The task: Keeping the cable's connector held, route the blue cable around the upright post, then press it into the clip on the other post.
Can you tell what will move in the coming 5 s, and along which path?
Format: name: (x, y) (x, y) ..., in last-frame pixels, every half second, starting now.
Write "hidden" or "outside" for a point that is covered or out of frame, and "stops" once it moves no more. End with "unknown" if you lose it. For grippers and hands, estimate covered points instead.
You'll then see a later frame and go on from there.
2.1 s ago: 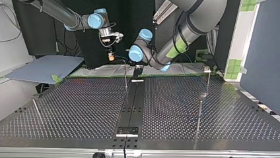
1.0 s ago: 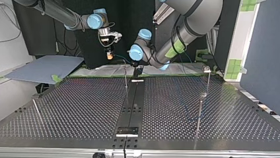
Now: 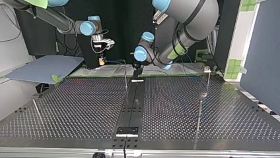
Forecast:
blue cable with connector: (172, 82) (169, 81) (166, 81) (164, 82) (162, 82) (160, 83) (159, 83) (159, 84) stops
robot's left gripper: (134, 69) (135, 70) (133, 69) (133, 68) (132, 71) (132, 74) (131, 73) (133, 75) (136, 79) (138, 82) (137, 82)
robot's right gripper: (103, 62) (100, 63) (96, 64) (95, 64) (95, 65) (94, 66) (92, 68) (93, 68) (92, 72) (91, 75) (91, 75)

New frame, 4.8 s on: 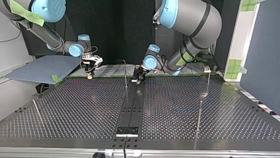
blue cable with connector: (158, 86) (159, 86) (163, 85) (166, 84) (168, 82) stops
robot's left gripper: (137, 82) (137, 81) (137, 77) (135, 74) (132, 72) (132, 69) (131, 67) (130, 67) (129, 67) stops

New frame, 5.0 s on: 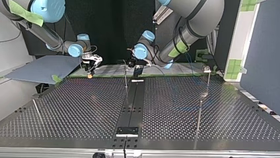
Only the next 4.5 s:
robot's left gripper: (127, 67) (127, 66) (130, 64) (137, 58) (143, 52) (149, 46) stops

